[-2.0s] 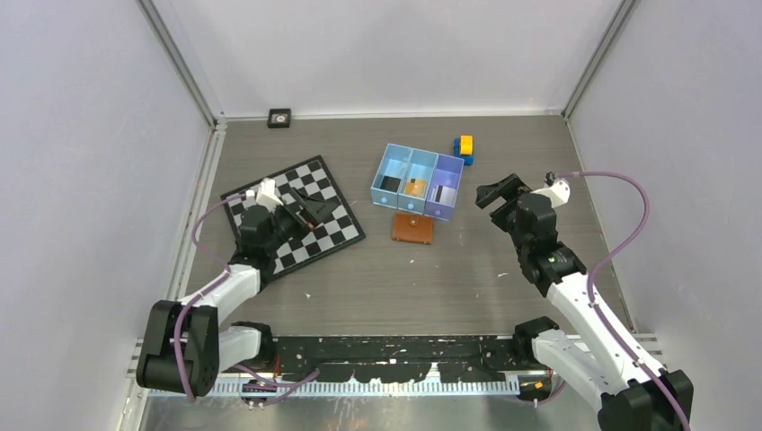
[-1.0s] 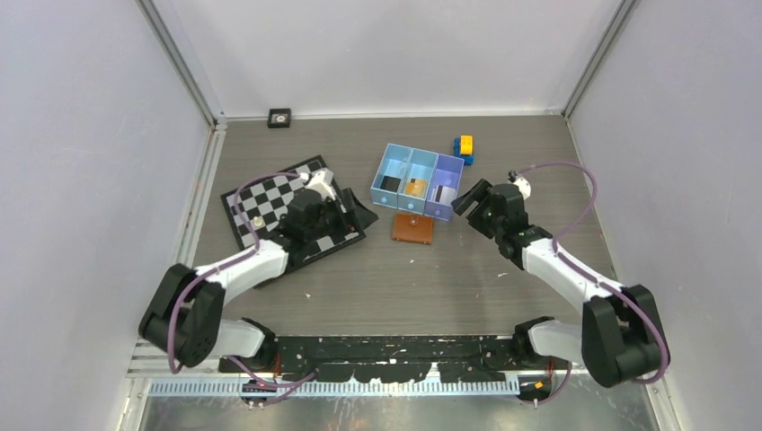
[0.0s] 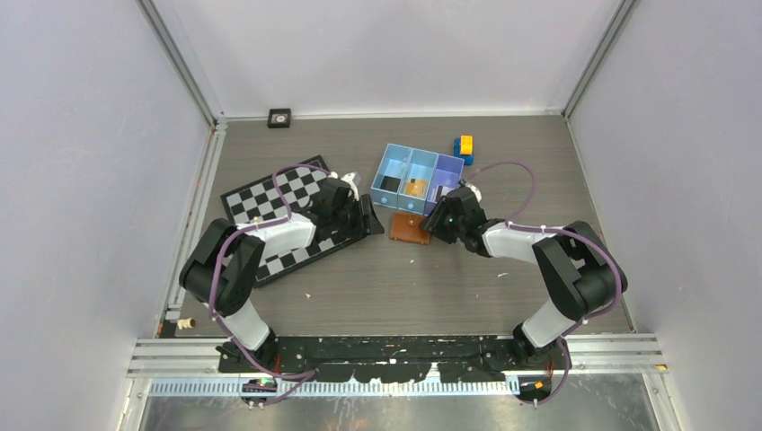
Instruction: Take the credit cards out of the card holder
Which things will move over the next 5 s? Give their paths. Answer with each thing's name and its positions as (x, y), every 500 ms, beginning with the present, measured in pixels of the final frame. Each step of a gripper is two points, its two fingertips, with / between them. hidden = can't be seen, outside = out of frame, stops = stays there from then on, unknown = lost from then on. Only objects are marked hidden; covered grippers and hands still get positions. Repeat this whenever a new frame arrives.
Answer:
brown card holder: (411, 229) (404, 229) (398, 228) (394, 227) (391, 226) (391, 225) (392, 225) (398, 224) (395, 217) (388, 214) (388, 222)
robot's left gripper: (369, 232)/(383, 229) (367, 232)/(381, 230) (361, 230)/(376, 229) (359, 236)/(375, 235) (363, 248)/(377, 245) (374, 239)/(387, 238) (375, 237)/(388, 234) (365, 231)/(379, 228) (371, 228)/(386, 224) (382, 222)/(382, 222) (382, 235)/(383, 235)
robot's right gripper: (421, 225)/(430, 231) (401, 237)/(409, 239) (412, 213)/(430, 216) (402, 229)/(415, 230) (389, 231)/(409, 234) (398, 224)/(415, 229) (401, 225)/(401, 226) (409, 222)/(410, 222) (410, 215)/(411, 216) (401, 214)/(405, 216) (389, 223)/(410, 225)

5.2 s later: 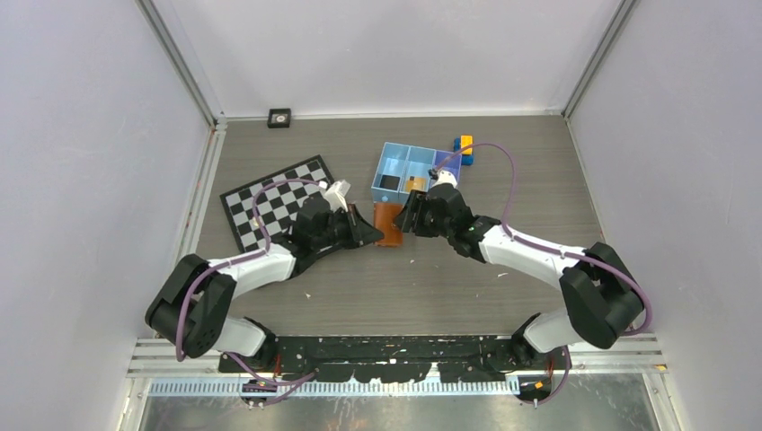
brown card holder: (388, 225) (385, 225) (382, 224) (380, 222) (383, 217) (386, 211) (387, 208) (389, 207) (393, 217) (395, 226) (394, 230)
robot's left gripper: (380, 234)/(381, 234) (375, 226)/(376, 226) (380, 235)/(382, 235) (368, 231)/(369, 231) (367, 227)/(369, 227) (380, 224)/(381, 224) (377, 221)/(378, 221) (380, 219)/(381, 219) (380, 218)/(381, 218) (369, 227)/(386, 223) (368, 236)/(383, 233)
robot's right gripper: (396, 221)/(412, 223) (402, 224)/(424, 226) (389, 225)/(414, 227) (392, 217)/(408, 218) (416, 220)/(434, 222) (384, 218)/(408, 218) (406, 210)/(416, 212) (402, 210)/(412, 214) (405, 207)/(406, 208) (408, 214)/(409, 215) (418, 226)/(419, 226)

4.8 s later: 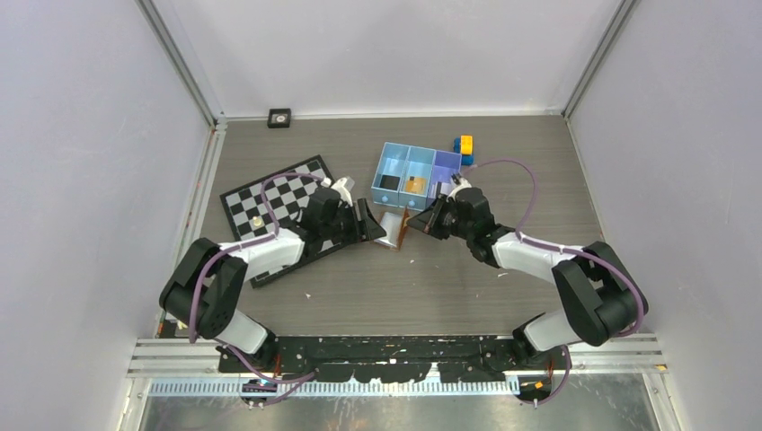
brown card holder: (392, 230) (400, 231) (399, 231) (399, 231) (401, 231) (404, 228) (412, 213) (409, 211) (406, 211) (406, 215) (408, 230)
robot's left gripper: (370, 236)/(385, 232) (371, 239)/(384, 237) (381, 237)/(392, 237) (408, 245)/(409, 246) (408, 246)/(409, 246) (390, 233)/(394, 234) (373, 227)/(384, 224) (381, 219)/(386, 212) (387, 214)/(387, 208) (387, 211)/(387, 210) (390, 225)/(391, 225)
robot's right gripper: (410, 222)/(411, 223) (427, 233)/(437, 237) (418, 226)/(437, 237) (414, 222)/(431, 232) (413, 231)/(423, 235) (418, 232)/(418, 233) (424, 218)/(424, 218) (425, 216)/(426, 216) (421, 216)/(421, 216) (421, 219)/(421, 220) (404, 227)/(420, 233)

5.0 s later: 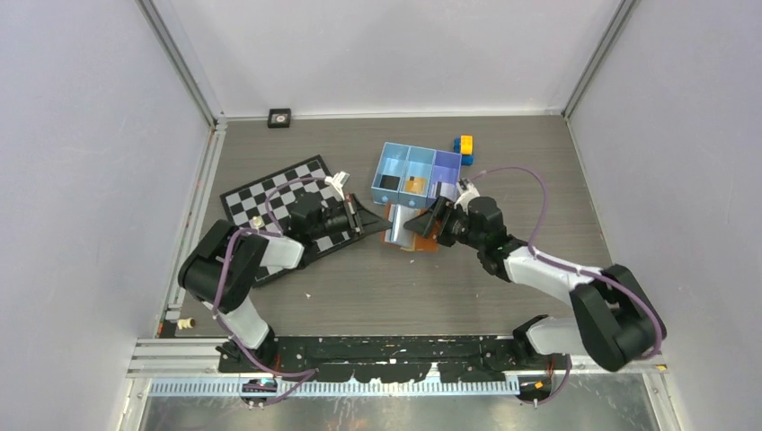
brown card holder: (408, 229) (401, 239) (396, 243) (394, 243) (395, 243) (396, 243) (393, 242) stops
robot's left gripper: (391, 224)/(391, 223) (383, 233)/(384, 233) (380, 238)/(381, 238) (378, 238)/(381, 237) (379, 238)/(385, 237) (385, 238)/(387, 238) (379, 240)/(382, 239) (371, 240)/(380, 239) (367, 240)/(379, 237) (375, 242)/(376, 241) (378, 242)/(379, 242)
robot's right gripper: (406, 225)/(420, 230) (395, 230)/(416, 237) (400, 241)/(412, 245) (404, 241)/(408, 241) (402, 240)/(405, 241) (402, 241)/(404, 241) (402, 240)/(404, 241) (402, 240)/(404, 241) (402, 240)/(404, 241) (405, 235)/(413, 237) (404, 234)/(414, 237)

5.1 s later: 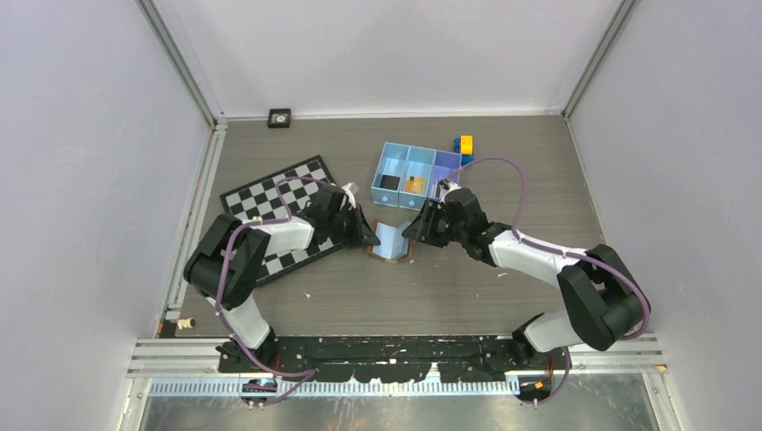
robot's right gripper: (404, 234)/(414, 237) (402, 230)/(414, 233) (407, 232)/(410, 232) (408, 232)/(410, 233) (408, 232)/(410, 233) (410, 234)/(413, 235) (429, 234)/(439, 237) (422, 222)/(432, 224) (398, 240)/(402, 240) (403, 230)/(407, 230) (392, 224)/(392, 224)

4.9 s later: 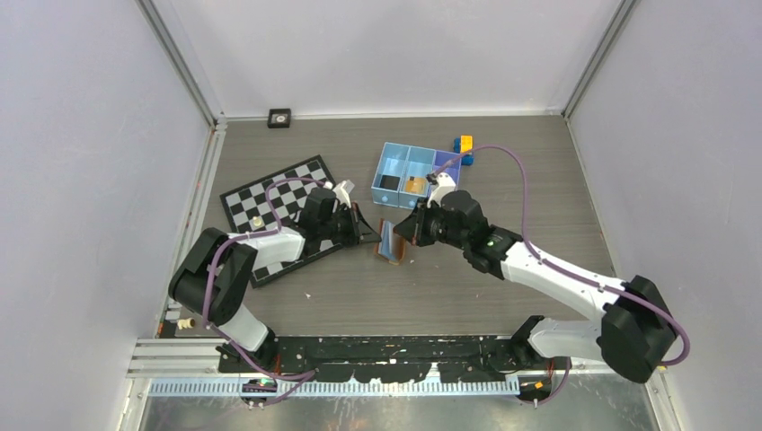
robot's right gripper: (396, 228)/(397, 228) (390, 229)/(391, 229) (421, 235)/(422, 236) (419, 235)/(419, 235) (400, 237)/(417, 244) (390, 239)/(412, 245) (394, 241)/(411, 246) stops

